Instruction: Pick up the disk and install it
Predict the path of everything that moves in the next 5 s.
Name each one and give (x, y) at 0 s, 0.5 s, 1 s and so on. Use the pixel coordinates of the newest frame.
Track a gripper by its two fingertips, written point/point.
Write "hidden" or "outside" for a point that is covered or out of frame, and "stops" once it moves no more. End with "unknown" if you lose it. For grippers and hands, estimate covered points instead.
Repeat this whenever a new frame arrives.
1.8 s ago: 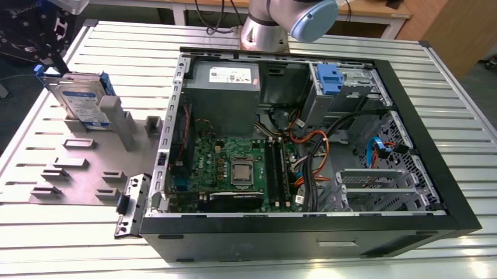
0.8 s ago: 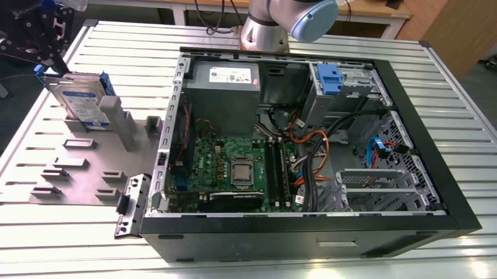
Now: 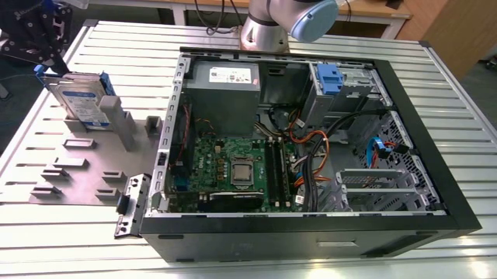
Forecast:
gripper: (64, 77)/(64, 77) (64, 77)/(64, 77) (64, 77)/(63, 77) (63, 77)/(63, 78) (63, 77)/(63, 77) (64, 77)/(64, 77) (67, 77)/(67, 78) (71, 77)/(71, 78) (71, 77)/(71, 78) (73, 76)/(70, 80) (76, 71)/(66, 84)

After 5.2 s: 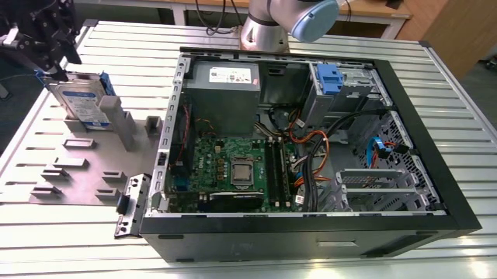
gripper: (77, 70)/(65, 85) (78, 67)/(63, 86) (78, 69)/(65, 87) (79, 71)/(67, 90) (81, 74)/(70, 93) (82, 77)/(72, 96) (82, 80)/(74, 98) (82, 81)/(73, 100) (82, 82)/(73, 101) (82, 82)/(74, 101) (81, 87)/(76, 98)

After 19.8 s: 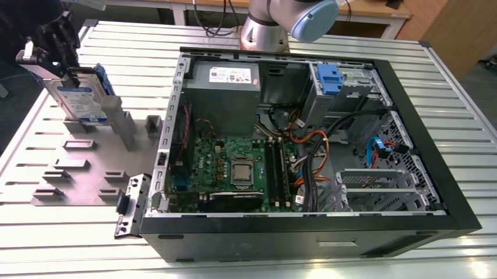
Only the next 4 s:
hard disk in blue caddy: (78, 95) (78, 94) (78, 94) (78, 93) (75, 86) (72, 79) (68, 72) (65, 66) (62, 60)
gripper: (80, 82)/(75, 92) (79, 82)/(74, 91) (79, 82)/(74, 91) (78, 80)/(73, 90) (75, 73)/(69, 83) (70, 66)/(65, 75) (65, 57)/(59, 67) (61, 49)/(55, 59) (57, 43)/(51, 53)

